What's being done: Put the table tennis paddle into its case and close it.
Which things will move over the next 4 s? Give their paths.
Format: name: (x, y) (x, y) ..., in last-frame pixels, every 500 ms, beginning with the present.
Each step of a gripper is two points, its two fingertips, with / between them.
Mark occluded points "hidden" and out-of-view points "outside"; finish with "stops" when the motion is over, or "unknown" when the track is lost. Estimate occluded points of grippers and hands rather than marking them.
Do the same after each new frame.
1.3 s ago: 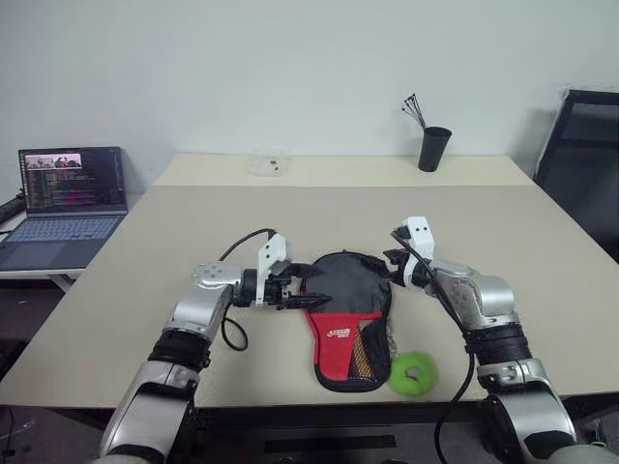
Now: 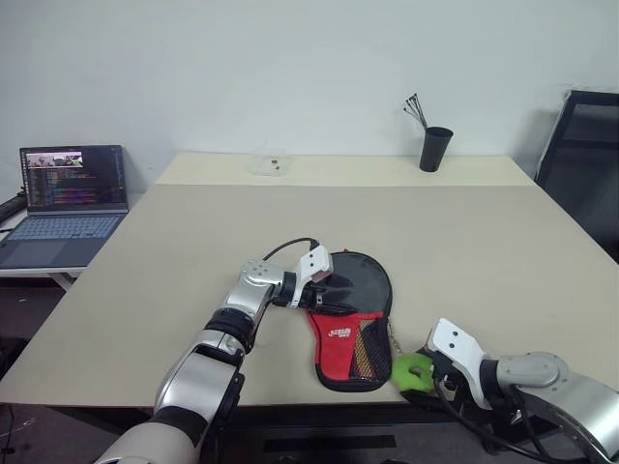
green plush zipper charm: (413, 373) (417, 362) (421, 348) (427, 351) (424, 377) (420, 403) (376, 408) (371, 422) (379, 418)
red and black paddle case: (348, 319) (351, 319) (356, 319) (361, 320) (361, 320) (361, 320) (360, 320) (357, 320) (354, 319)
left gripper: (352, 284)/(358, 310) (354, 286)/(360, 312) (357, 288)/(363, 314) (363, 290)/(368, 316) (365, 291)/(371, 316) (368, 292)/(373, 316) (368, 292)/(374, 317) (354, 291)/(361, 317) (297, 279)/(309, 305)
right gripper: (411, 358)/(399, 392) (417, 351)/(407, 379) (424, 341)/(414, 362) (432, 349)/(425, 365) (426, 376)/(418, 398) (420, 404)/(411, 431) (399, 370)/(397, 414) (406, 272)/(391, 295) (424, 261)/(412, 281)

